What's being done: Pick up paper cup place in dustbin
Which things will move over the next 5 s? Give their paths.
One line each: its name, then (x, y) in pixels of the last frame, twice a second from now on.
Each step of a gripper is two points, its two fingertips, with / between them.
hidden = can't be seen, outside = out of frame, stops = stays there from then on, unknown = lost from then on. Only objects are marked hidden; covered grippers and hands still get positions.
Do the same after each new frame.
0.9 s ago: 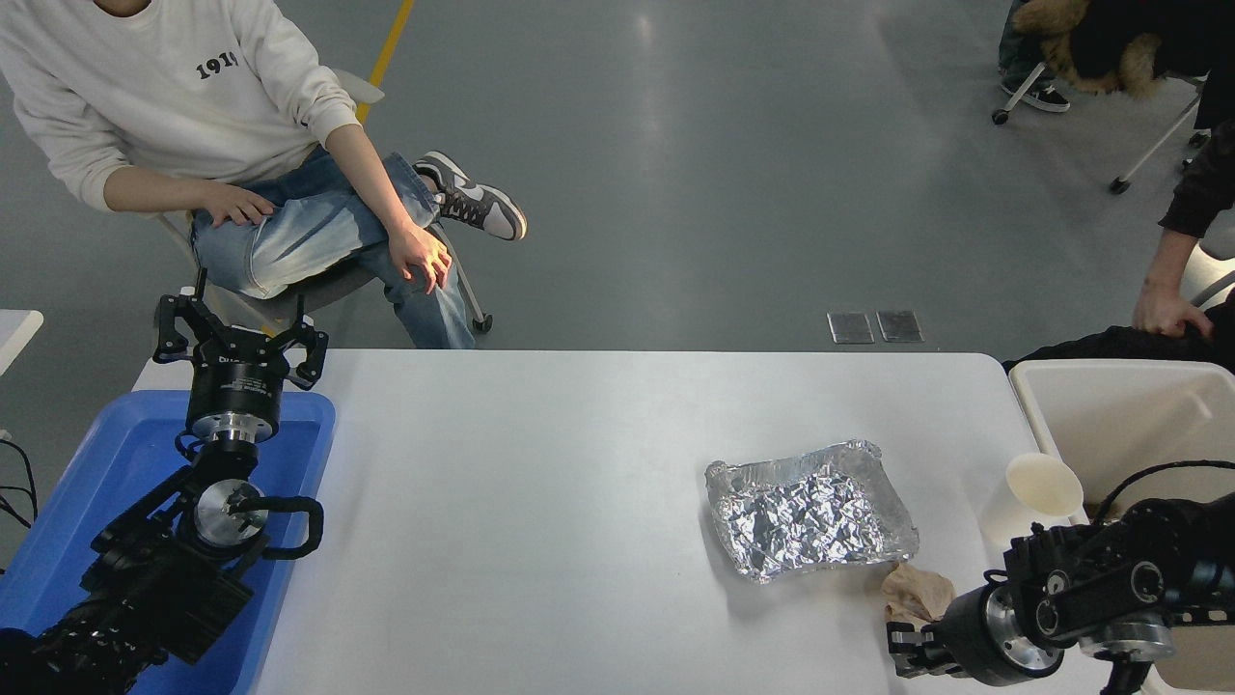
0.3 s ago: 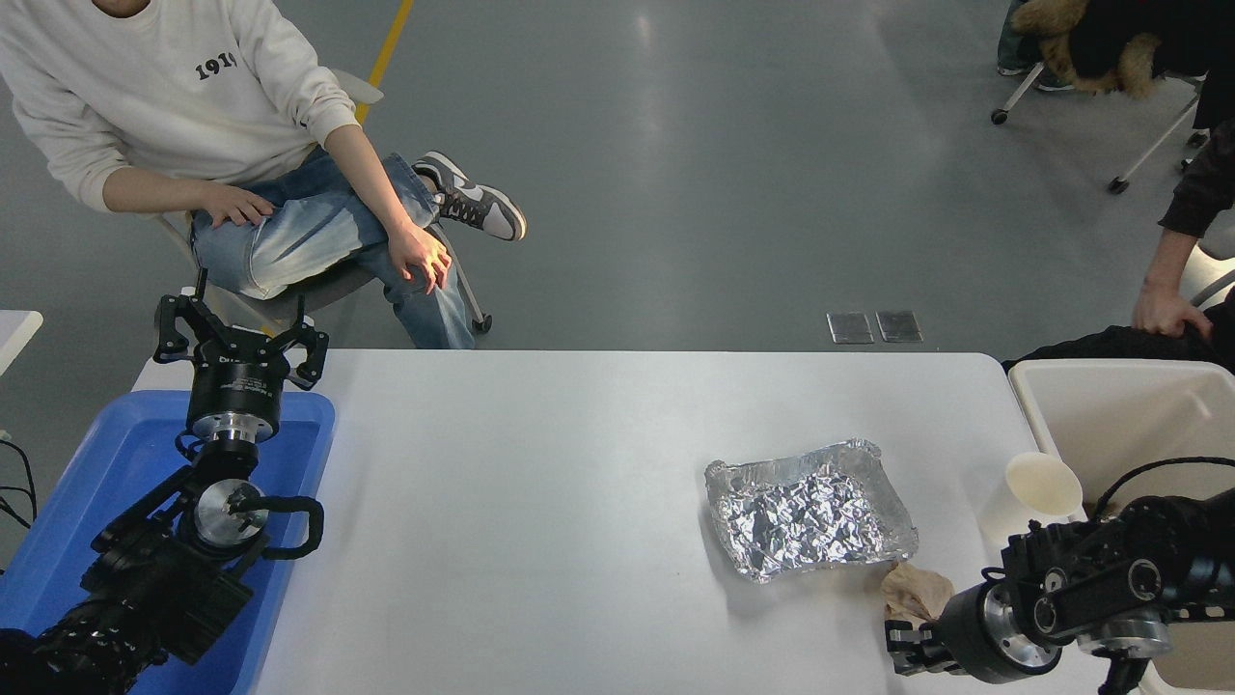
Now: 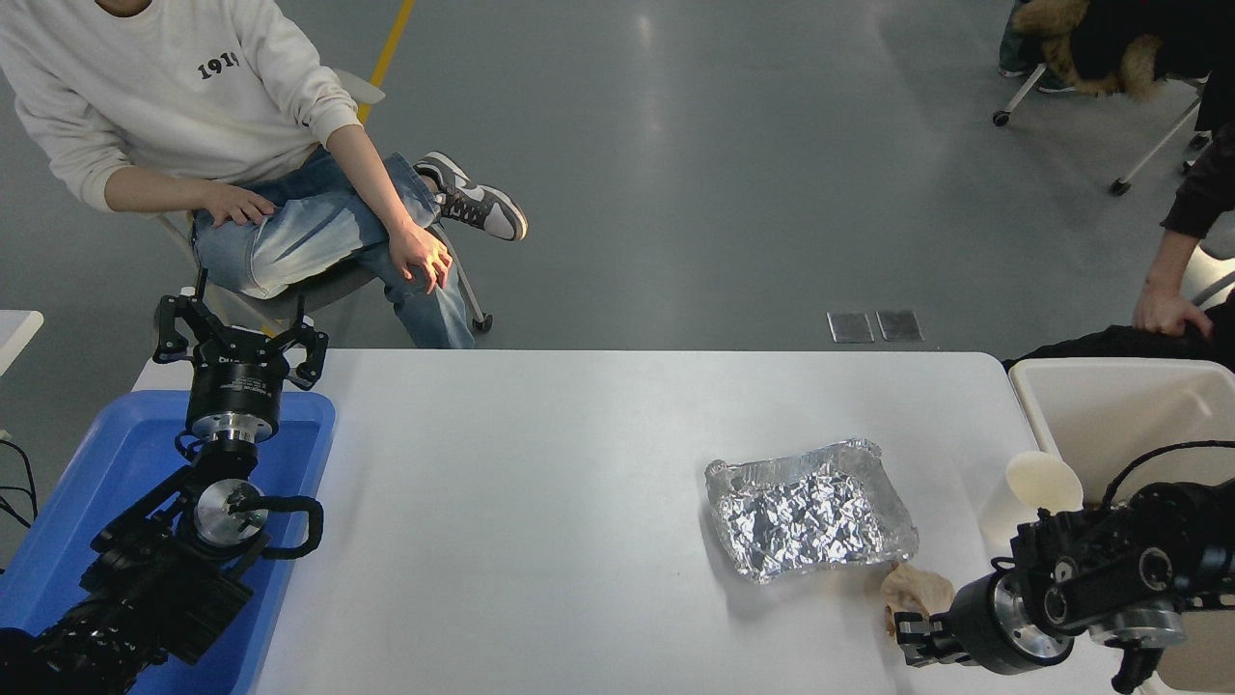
white paper cup: (1030, 498) (1030, 498) (1030, 498) (1030, 498) (1030, 498) (1030, 498) (1030, 498) (1031, 498) (1051, 497) (1069, 466) (1129, 356)
robot's right gripper: (921, 651)/(921, 651) (949, 505)/(1040, 516) (962, 412)/(1068, 409) (920, 398)/(1028, 387) (925, 391)/(1024, 388) (1039, 406)/(1134, 393) (1047, 472)/(1138, 467) (1071, 493)/(1088, 493) (1086, 496)/(1086, 496) (1119, 438)/(1119, 438) (1183, 336)/(1183, 336)

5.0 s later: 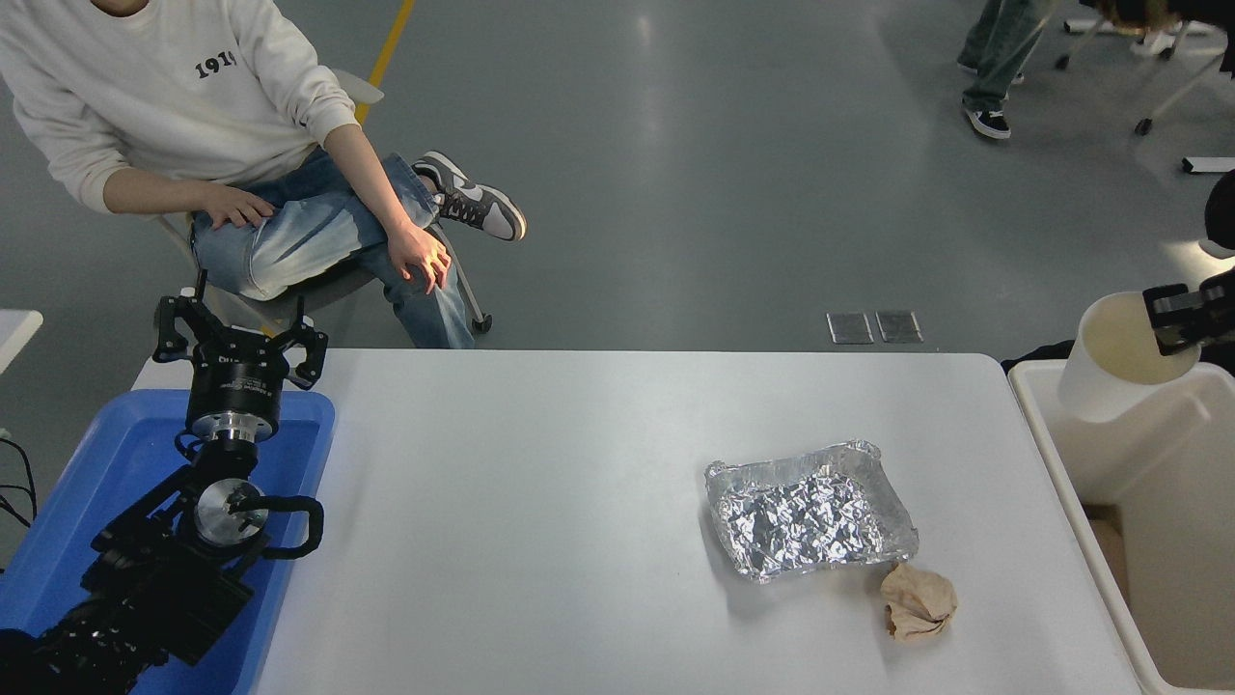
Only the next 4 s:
white paper cup: (1127, 357) (1201, 327) hidden hidden (1189, 517) hidden hidden hidden hidden
robot's right gripper: (1182, 337)/(1182, 337) outside outside outside (1184, 502)/outside (1181, 411)/outside (1030, 370)/(1131, 375) (913, 425)/(1016, 434) (954, 420)/(1069, 434)

